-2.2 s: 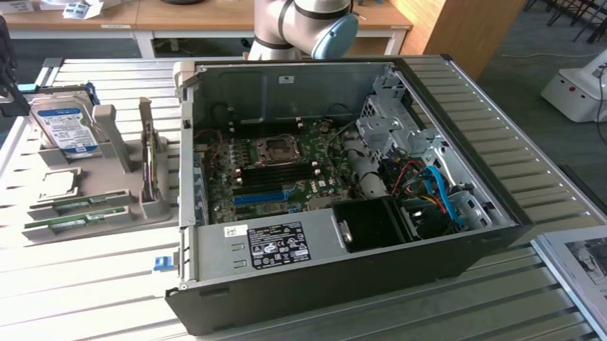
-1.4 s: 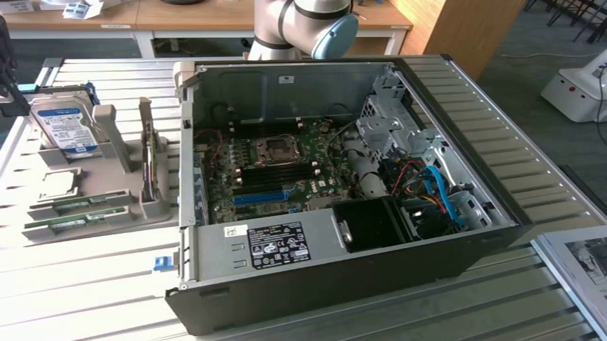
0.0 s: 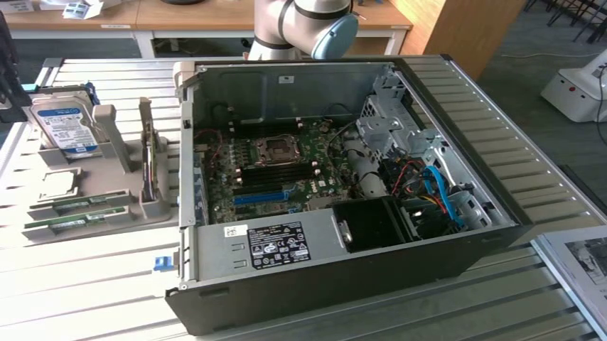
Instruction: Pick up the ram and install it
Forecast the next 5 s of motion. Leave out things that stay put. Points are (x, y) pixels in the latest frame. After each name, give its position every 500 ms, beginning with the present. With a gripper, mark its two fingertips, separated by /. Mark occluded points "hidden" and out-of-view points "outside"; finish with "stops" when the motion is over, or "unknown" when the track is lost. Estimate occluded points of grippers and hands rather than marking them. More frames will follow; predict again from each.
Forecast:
black robot gripper: (0, 111)/(14, 119) (0, 112)/(15, 120) (1, 115)/(17, 124) (2, 119)/(20, 129) (4, 124)/(24, 134) (6, 128)/(27, 138) (9, 132)/(30, 142) (11, 137)/(34, 147) (14, 142)/(37, 151) (17, 146)/(40, 155) (21, 151)/(43, 160)

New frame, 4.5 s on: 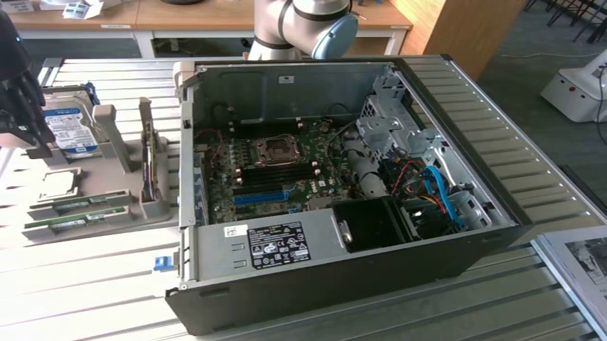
black robot gripper: (17, 146)/(40, 155) (21, 151)/(43, 160) (25, 155)/(47, 165) (27, 159)/(49, 168) (29, 164)/(51, 172) (31, 168)/(53, 175) (34, 171)/(55, 178) (37, 174)/(57, 181) (39, 178)/(60, 184) (39, 181)/(60, 187) (39, 184)/(60, 190)

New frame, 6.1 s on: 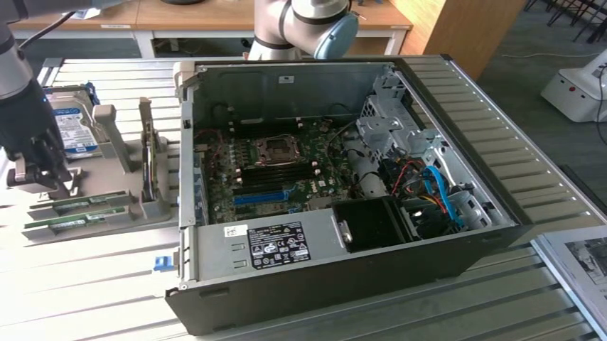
black robot gripper: (37, 190)/(59, 196) (36, 194)/(58, 199) (36, 196)/(58, 202) (35, 198)/(57, 203) (36, 199)/(58, 204) (37, 201)/(59, 205) (39, 203)/(61, 206) (42, 206)/(63, 208) (43, 207)/(64, 210) stops

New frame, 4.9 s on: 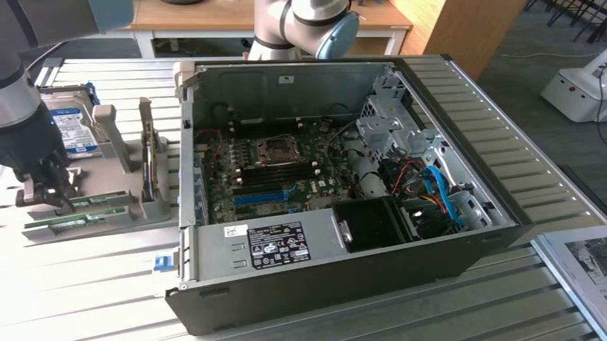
black robot gripper: (46, 209)/(65, 212) (46, 211)/(67, 214) (48, 213)/(68, 215) (49, 214)/(68, 216) (49, 214)/(68, 216) (48, 216)/(68, 218) (47, 218)/(67, 220) (50, 218)/(69, 220) (53, 218)/(72, 220) (57, 217)/(76, 219) (62, 217)/(80, 219)

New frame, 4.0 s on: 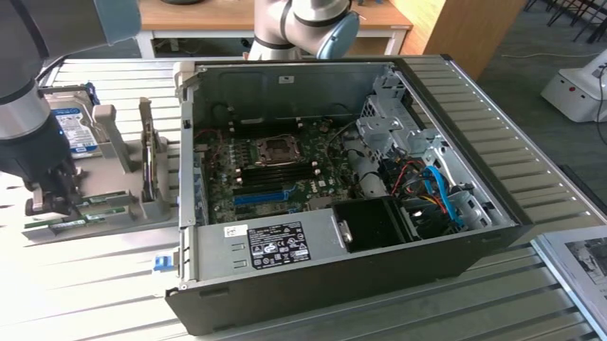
black robot gripper: (53, 218)/(72, 220) (57, 217)/(76, 219) (62, 217)/(80, 219) (66, 216)/(83, 218) (70, 216)/(87, 218) (71, 217)/(88, 219) (73, 219)/(89, 221) stops

